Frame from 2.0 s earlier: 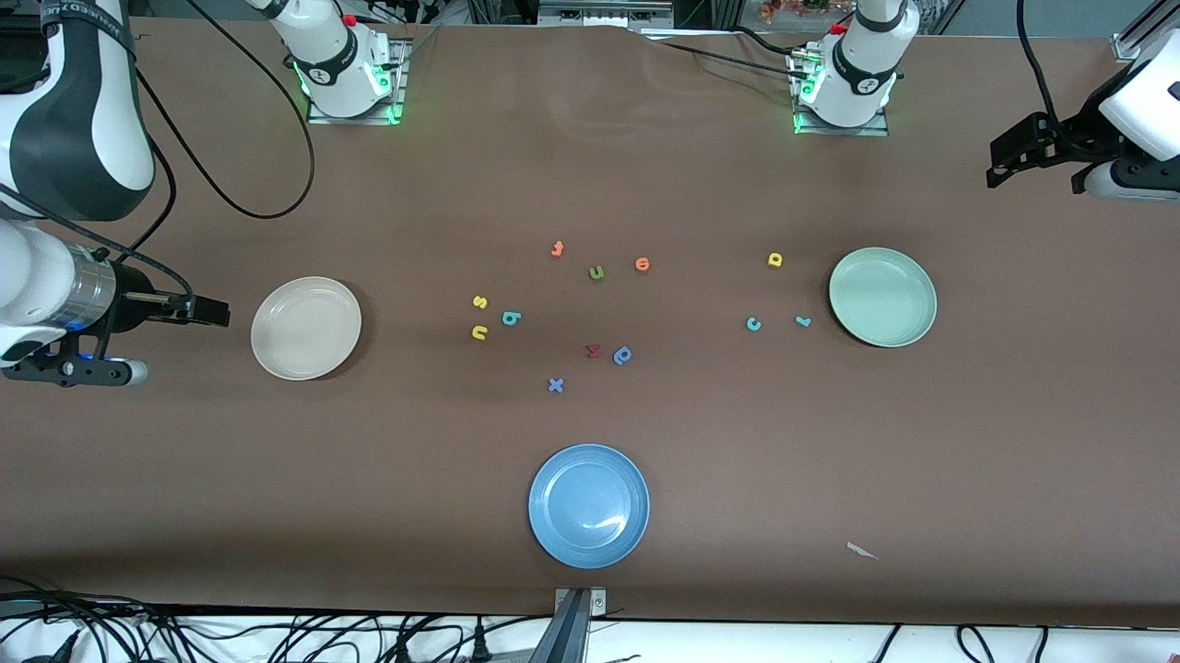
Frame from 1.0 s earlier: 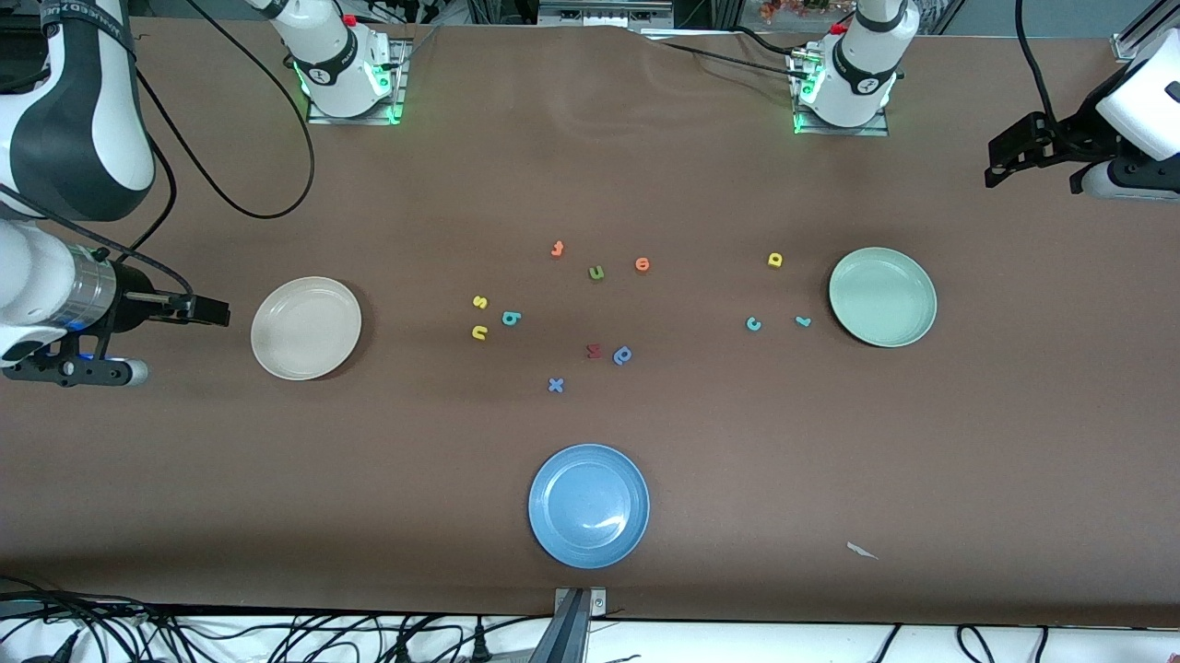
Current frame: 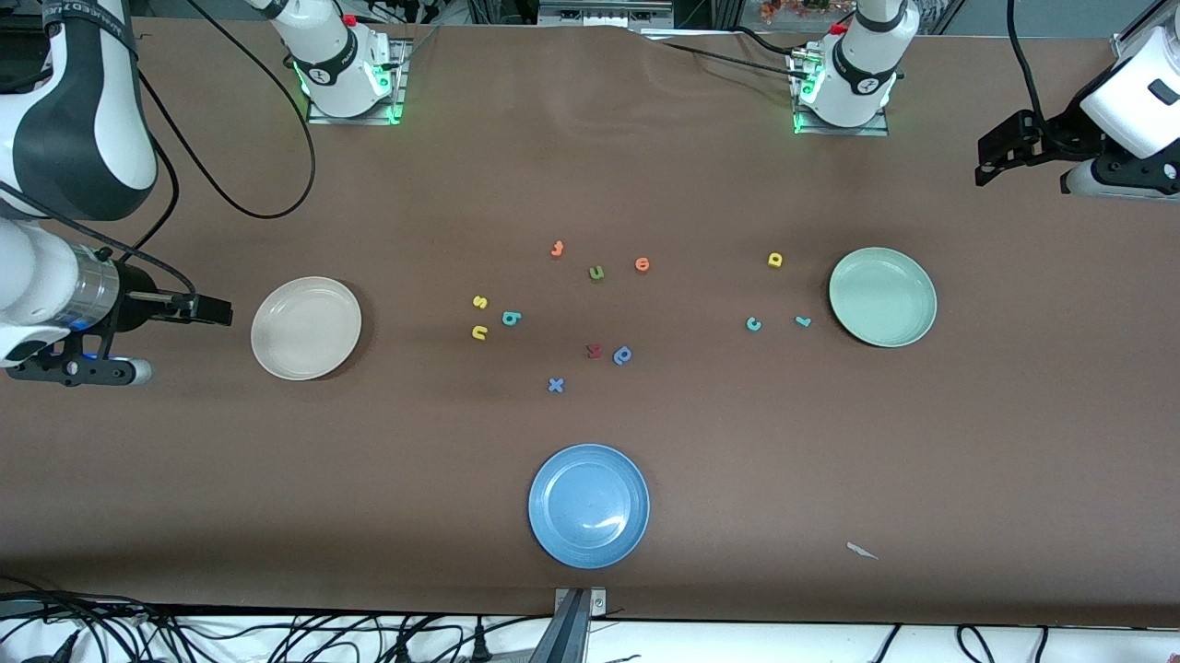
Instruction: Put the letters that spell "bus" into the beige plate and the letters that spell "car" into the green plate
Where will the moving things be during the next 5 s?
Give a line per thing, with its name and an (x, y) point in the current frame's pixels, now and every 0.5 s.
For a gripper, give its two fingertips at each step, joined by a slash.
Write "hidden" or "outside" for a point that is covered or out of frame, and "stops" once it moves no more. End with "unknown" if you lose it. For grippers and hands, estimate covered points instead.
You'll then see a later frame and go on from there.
robot's left gripper: (980, 177)/(1057, 184) (983, 191)/(1059, 197) (949, 227)/(1017, 232) (875, 256)/(934, 261) (820, 267)/(872, 272) (776, 244)/(824, 249) (760, 233)/(806, 239) (747, 233)/(791, 240) (747, 237)/(787, 245) (754, 243)/(797, 250) (759, 248)/(792, 254)
robot's right gripper: (162, 314)/(228, 319) (214, 309)/(279, 315) (331, 304)/(390, 317) (402, 285)/(452, 297) (447, 280)/(487, 289) (460, 290)/(493, 297) (465, 295)/(495, 301) (467, 299)/(492, 304) (468, 302)/(492, 307) (473, 304)/(486, 307) (424, 320)/(438, 322)

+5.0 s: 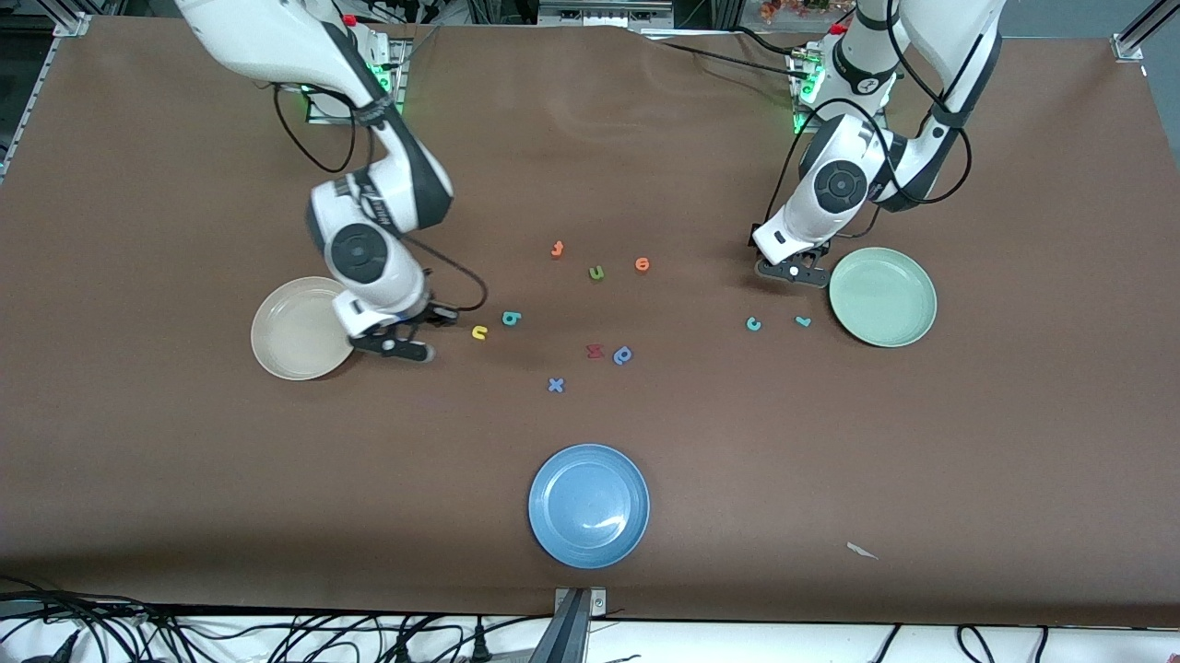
robot's left gripper: (759, 248)/(792, 254) (766, 251)/(784, 255) (770, 253)/(781, 255) (786, 258)/(798, 260) (849, 271)/(861, 276) (869, 271)/(891, 280) (865, 277)/(897, 291) (823, 311)/(854, 325) (788, 314)/(819, 324) (782, 314)/(813, 325) (776, 310)/(816, 324)
robot's right gripper: (427, 319)/(441, 322) (317, 324)/(332, 325) (268, 318)/(283, 318) (260, 325)/(297, 324) (329, 326)/(381, 334) (428, 329)/(472, 347) (453, 328)/(493, 346) (464, 327)/(494, 340) (468, 328)/(492, 338) (475, 331)/(487, 336) (438, 331)/(451, 335)

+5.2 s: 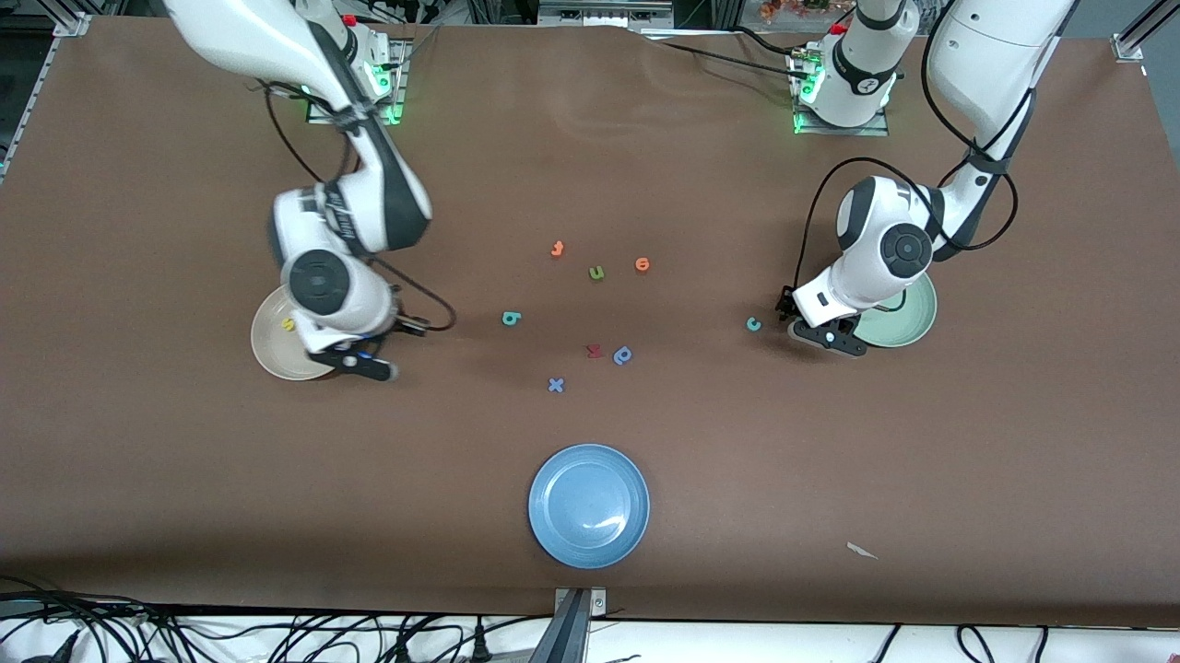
robot's left gripper: (782, 314)/(812, 324) (785, 316)/(800, 322) (791, 314)/(806, 319) (842, 304)/(858, 310) (864, 295)/(885, 304) (858, 292)/(889, 305) (791, 292)/(822, 300) (756, 309)/(786, 319) (736, 308)/(766, 320) stops
robot's right gripper: (388, 322)/(403, 326) (306, 302)/(321, 304) (299, 298)/(322, 301) (304, 303)/(355, 311) (416, 296)/(463, 314) (485, 297)/(526, 317) (493, 308)/(528, 324) (497, 311)/(525, 324) (501, 313)/(524, 323) (506, 316)/(519, 322) (449, 322)/(464, 327)

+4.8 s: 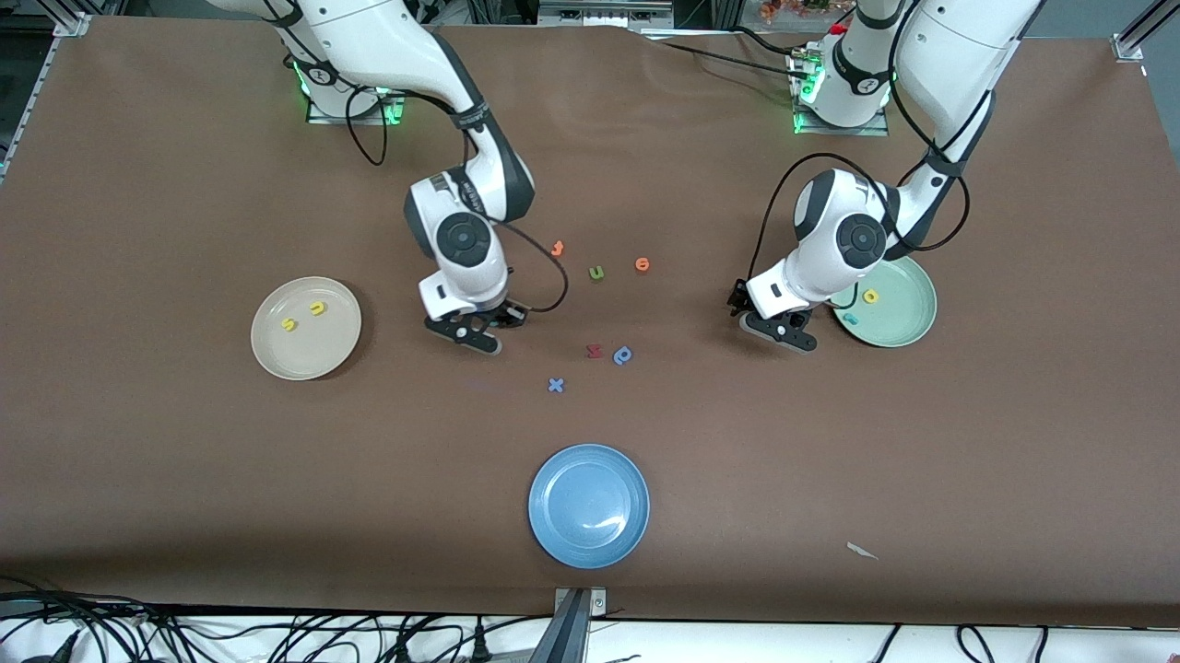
robot's left gripper: (734, 310)/(763, 322) (740, 315)/(756, 322) (742, 317)/(754, 322) (788, 313)/(801, 318) (887, 296)/(900, 302) (899, 276)/(915, 285) (891, 269)/(932, 292) (935, 277)/(985, 306) (996, 223)/(1063, 257) (1025, 178)/(1106, 195) (1005, 179)/(1084, 192)
robot's right gripper: (486, 318)/(501, 323) (402, 322)/(418, 326) (312, 329)/(330, 330) (298, 331)/(327, 332) (271, 336)/(326, 340) (191, 311)/(252, 319) (195, 295)/(260, 302) (195, 297)/(261, 304) (188, 308)/(253, 314) (157, 310)/(225, 316) (154, 309)/(219, 313)

